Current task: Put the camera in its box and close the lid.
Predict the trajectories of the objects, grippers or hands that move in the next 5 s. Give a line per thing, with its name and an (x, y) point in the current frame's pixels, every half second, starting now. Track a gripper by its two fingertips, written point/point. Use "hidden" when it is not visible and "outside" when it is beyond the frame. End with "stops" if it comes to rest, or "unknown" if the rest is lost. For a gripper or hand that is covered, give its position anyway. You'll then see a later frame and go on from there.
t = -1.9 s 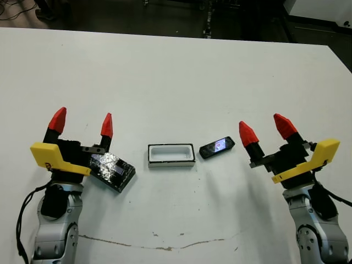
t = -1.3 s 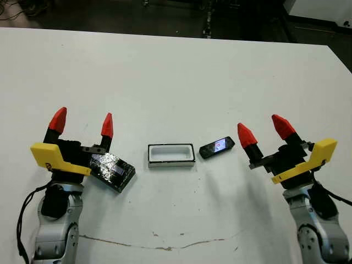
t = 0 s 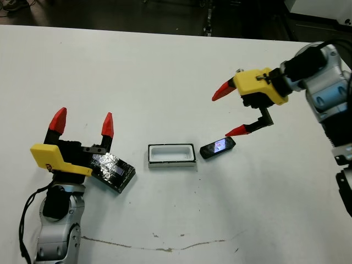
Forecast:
small black camera: (217, 148) (217, 148) (217, 148) (217, 148) (217, 148) (217, 148) (217, 147) (217, 130) (208, 117) (195, 120) (182, 125)
right gripper: (225, 135)/(212, 100) (226, 146)/(210, 114) (225, 154)/(208, 123) (223, 160)/(206, 130) (220, 162)/(206, 136) (215, 158)/(207, 142) (213, 155)/(207, 143) (211, 135)/(210, 123) (200, 121)/(204, 109) (186, 123)/(191, 110) (174, 130)/(178, 116)

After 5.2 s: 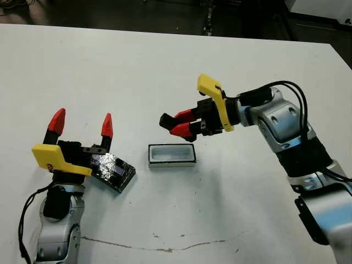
small black camera: (178, 128) (171, 135) (169, 140) (170, 143) (170, 147) (171, 148) (172, 148) (173, 148) (172, 150) (172, 152) (172, 153)
right gripper: (169, 132)/(173, 118) (163, 141)/(166, 126) (160, 145)/(163, 131) (161, 149)/(163, 135) (162, 152)/(164, 138) (163, 154)/(166, 139) (165, 154)/(167, 140) (166, 155)/(168, 140) (172, 151)/(175, 134) (180, 137)/(187, 114) (187, 122)/(199, 93)

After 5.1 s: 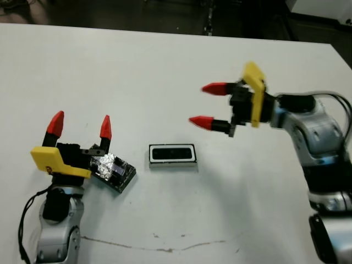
left gripper: (62, 111)/(108, 115) (72, 96)/(108, 116) (82, 81)/(108, 117) (98, 86)/(102, 130) (115, 113)/(101, 155) (126, 141)/(100, 179) (125, 151)/(96, 185) (125, 153)/(95, 185) (123, 153)/(94, 184) stops
right gripper: (189, 119)/(201, 89) (212, 127)/(221, 108) (235, 134)/(241, 126) (250, 138)/(254, 137) (250, 137)/(254, 136) (250, 137)/(254, 135) (251, 137)/(255, 135) (250, 138)/(255, 136) (249, 139)/(253, 138) stops

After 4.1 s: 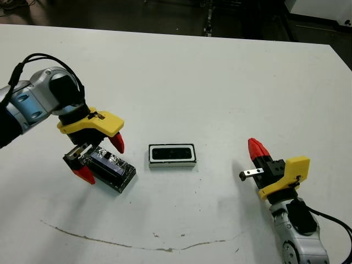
glossy black box lid: (107, 168) (107, 168) (107, 168) (107, 168) (109, 167) (112, 165) (120, 138) (123, 126) (128, 134) (136, 140) (142, 145)
left gripper: (123, 153)/(94, 184) (121, 153)/(94, 183) (120, 153)/(94, 183) (121, 153)/(96, 182) (120, 154)/(102, 181) (121, 153)/(110, 178) (123, 127)/(123, 151) (122, 115)/(130, 138) (126, 122)/(136, 144) (133, 129)/(143, 150) (141, 133)/(150, 155)
right gripper: (249, 140)/(253, 138) (248, 140)/(253, 138) (248, 140)/(252, 139) (247, 141)/(252, 139) (247, 141)/(251, 140) (247, 142)/(251, 141) (245, 144)/(249, 142) stops

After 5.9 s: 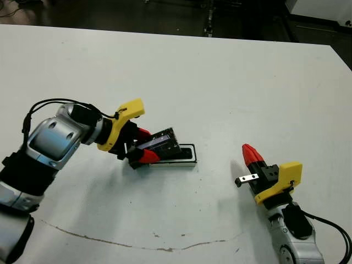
glossy black box lid: (154, 148) (156, 150) (158, 151) (166, 152) (173, 152) (176, 152) (176, 152) (175, 153) (174, 154) stops
left gripper: (152, 136)/(160, 160) (155, 137)/(162, 162) (159, 139)/(164, 163) (166, 139)/(172, 164) (174, 139)/(179, 164) (177, 139)/(183, 165) (179, 139)/(185, 166) (181, 140)/(186, 168) (191, 139)/(195, 170) (197, 138)/(202, 171) (181, 125)/(192, 156)

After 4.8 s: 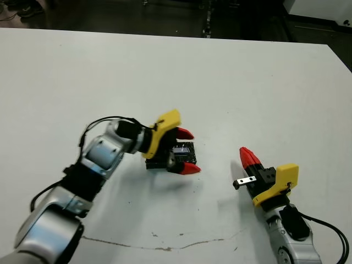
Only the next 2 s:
left gripper: (194, 138)/(201, 170) (161, 104)/(178, 135) (105, 96)/(134, 107) (89, 110)/(108, 114) (86, 115)/(94, 117)
right gripper: (240, 148)/(244, 147) (241, 147)/(245, 146) (241, 147)/(245, 145) (248, 135)/(253, 133) (254, 125)/(258, 124)

